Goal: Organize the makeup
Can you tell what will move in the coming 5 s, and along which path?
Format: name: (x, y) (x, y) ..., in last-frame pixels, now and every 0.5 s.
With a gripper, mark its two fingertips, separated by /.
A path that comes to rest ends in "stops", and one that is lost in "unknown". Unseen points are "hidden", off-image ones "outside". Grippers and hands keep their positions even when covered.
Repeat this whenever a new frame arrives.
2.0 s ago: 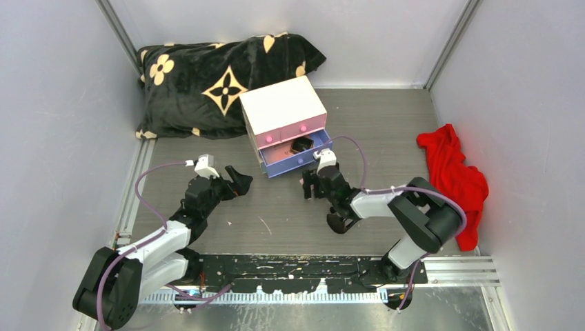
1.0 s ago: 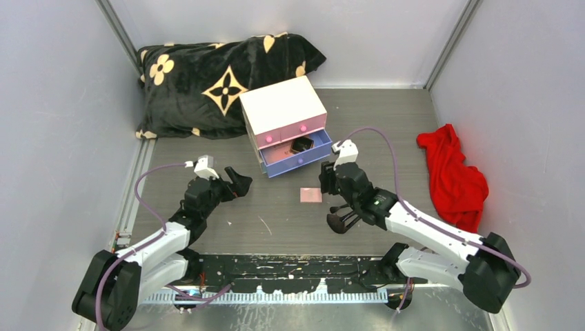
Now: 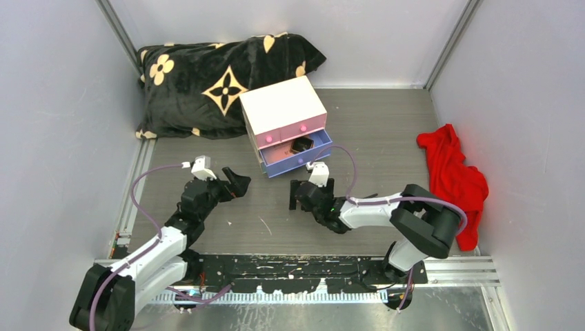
robot's right gripper: (293, 196)/(317, 195) (302, 193)/(327, 196) (298, 195)/(323, 196) (295, 198)/(321, 197) (294, 196)/(320, 195) (305, 197)/(326, 198) (297, 164)/(321, 162) (285, 153)/(307, 147) (281, 153)/(302, 146) (277, 154)/(303, 146) (284, 148)/(312, 140)

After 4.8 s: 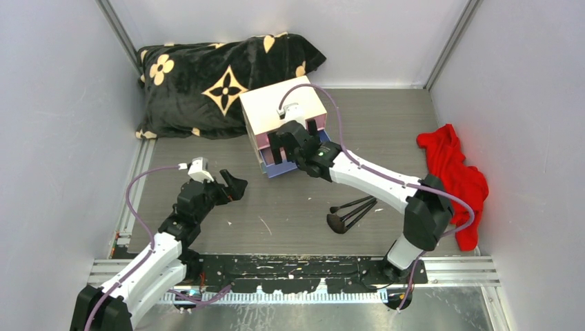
robot's left gripper: (224, 184)/(245, 180) (224, 186)/(245, 182) (224, 184)/(246, 180) (224, 183)/(245, 179) (223, 184)/(245, 180) (224, 165)/(247, 163) (228, 115)/(245, 114) (235, 98)/(236, 98) (239, 83)/(240, 83) (245, 82)/(246, 82) (249, 99)/(249, 99)
robot's right gripper: (279, 150)/(306, 142) (311, 156)/(312, 156) (313, 161)/(313, 161) (307, 162)/(307, 162) (301, 161)/(301, 161) (300, 157)/(300, 157) (316, 148)/(316, 148) (320, 153)/(320, 153) (326, 155)/(326, 155) (323, 163)/(323, 163) (309, 161)/(310, 161)

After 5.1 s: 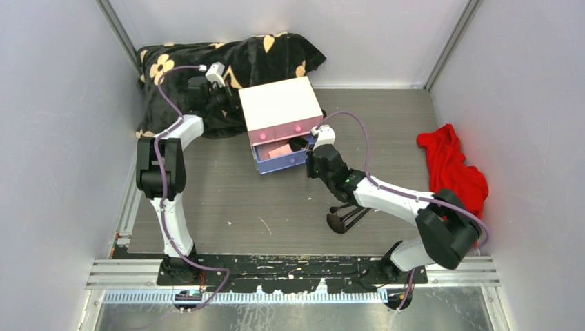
wide purple drawer: (288, 152) (289, 149) (290, 147) (294, 151) (294, 151) (292, 148) (291, 145) (291, 146) (292, 146) (294, 145) (295, 139)
robot's left gripper: (249, 99)/(249, 99) (249, 99)/(250, 99) (248, 98)/(248, 98) (252, 101)/(253, 101) (253, 101)/(253, 101) (253, 101)/(253, 101) (252, 105)/(253, 105) (253, 94)/(254, 94) (260, 80)/(260, 79) (268, 91)/(269, 91) (269, 97)/(270, 97)
robot's right gripper: (308, 160)/(308, 160) (306, 161)/(306, 161) (306, 156)/(307, 156) (305, 156)/(305, 156) (281, 171)/(281, 171) (274, 166)/(274, 165) (276, 160)/(276, 160) (296, 152)/(296, 152) (299, 158)/(299, 158) (302, 155)/(302, 155) (304, 144)/(304, 144)

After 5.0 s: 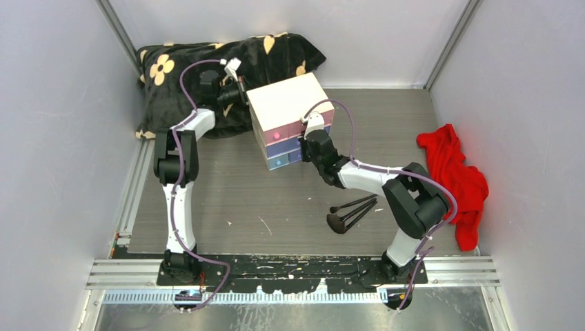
robot's left gripper: (269, 97)/(270, 97) (269, 103)/(269, 103) (242, 105)/(245, 103) (230, 122)/(241, 118) (229, 128)/(244, 122) stops
robot's right gripper: (304, 144)/(304, 144) (312, 147)/(315, 146) (316, 156)/(333, 152) (307, 170)/(319, 165) (297, 162)/(307, 159) (296, 162)/(305, 159) (300, 158)/(306, 157) (308, 164)/(310, 163) (302, 163)/(313, 159) (295, 157)/(305, 154) (301, 155)/(304, 154)

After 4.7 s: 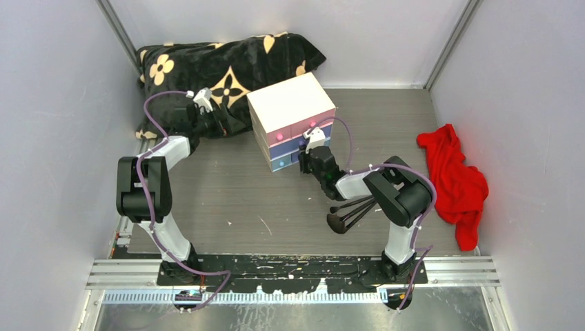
narrow purple drawer: (301, 155) (304, 158) (306, 162) (309, 164) stops
robot's right gripper: (299, 156)/(304, 155) (302, 157)/(306, 156) (309, 167)/(312, 166) (318, 180)/(322, 179) (319, 185)/(323, 184) (328, 183)/(335, 183) (345, 201)/(354, 204) (339, 208)/(348, 212) (338, 203)/(347, 208) stops

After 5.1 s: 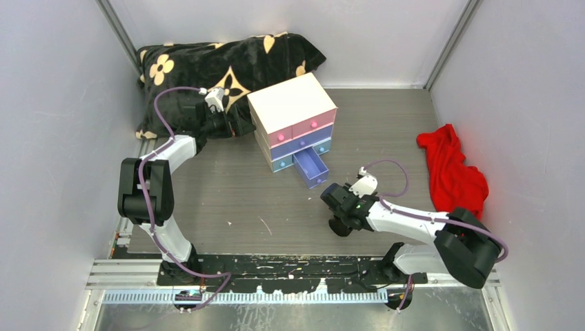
small black makeup brush: hidden (346, 202) (348, 203) (348, 200) (327, 175) (317, 174) (314, 178) (316, 171) (312, 168) (308, 165) (308, 164)
robot's right gripper: (337, 204)/(345, 208) (341, 202)/(349, 206) (345, 209)/(352, 214) (344, 208)/(345, 208) (329, 180)/(330, 180) (320, 182)/(321, 182) (317, 185)/(319, 185) (317, 179)/(319, 179) (313, 170)/(314, 170) (308, 167)/(309, 167) (304, 167)/(316, 168)

